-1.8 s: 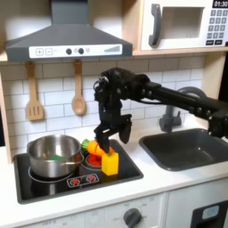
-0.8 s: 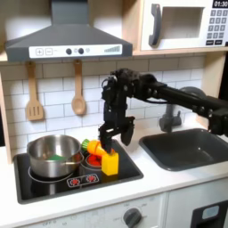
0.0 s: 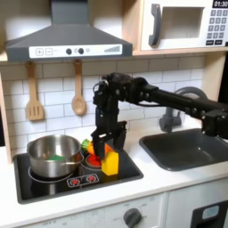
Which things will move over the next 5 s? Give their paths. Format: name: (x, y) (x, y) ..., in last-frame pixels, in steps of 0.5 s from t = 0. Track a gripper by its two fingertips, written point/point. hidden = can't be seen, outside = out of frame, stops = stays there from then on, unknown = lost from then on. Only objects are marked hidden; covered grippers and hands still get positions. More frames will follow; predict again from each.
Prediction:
yellow block: (110, 164) (110, 164) (110, 164) (110, 164) (109, 164) (108, 165) (108, 165) (112, 161) (121, 153) (131, 147) (135, 149)
gripper: (99, 156)/(114, 149) (99, 158)/(114, 151) (99, 160)/(114, 153) (101, 162)/(115, 155) (101, 166)/(115, 159) (101, 169)/(113, 163) (102, 169)/(112, 164) (105, 166)/(116, 160) (114, 157)/(126, 152) (124, 150)/(136, 146) (127, 153)/(139, 148)

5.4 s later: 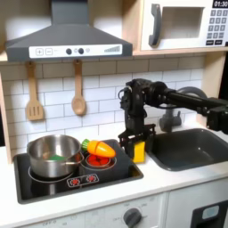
yellow block: (137, 152) (141, 153) (143, 155) (143, 157) stops
gripper: (130, 155)/(142, 151) (135, 156)/(147, 152) (135, 158)/(149, 152) (134, 158)/(149, 152) (131, 146)/(146, 139) (121, 140)/(136, 133) (111, 147)/(125, 140) (108, 150)/(121, 143) (104, 146)/(116, 140) (95, 145)/(106, 139) (94, 155)/(105, 148)

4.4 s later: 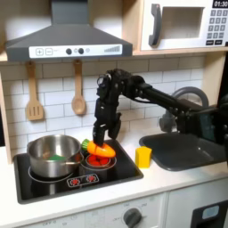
orange toy carrot: (99, 149) (98, 149) (97, 149) (97, 149) (97, 149) (96, 149) (100, 147) (103, 146) (106, 148) (109, 152) (113, 156)
gripper: (97, 145)/(108, 138) (93, 153)/(104, 146) (95, 158)/(107, 151) (92, 155)/(103, 148) (89, 155)/(100, 148) (90, 154)/(98, 149) (91, 154)/(99, 150) (95, 150)/(104, 146) (103, 154)/(112, 149) (107, 160)/(117, 155) (107, 163)/(117, 158)

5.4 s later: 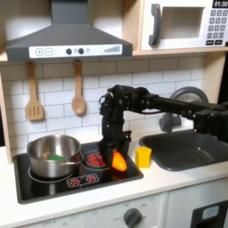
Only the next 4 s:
gripper: (106, 164)/(117, 158) (105, 164)/(119, 157) (105, 154)/(119, 146) (104, 142)/(118, 133) (112, 141)/(128, 132) (119, 155)/(136, 147) (122, 160)/(141, 154) (122, 163)/(141, 154) (122, 162)/(141, 154)

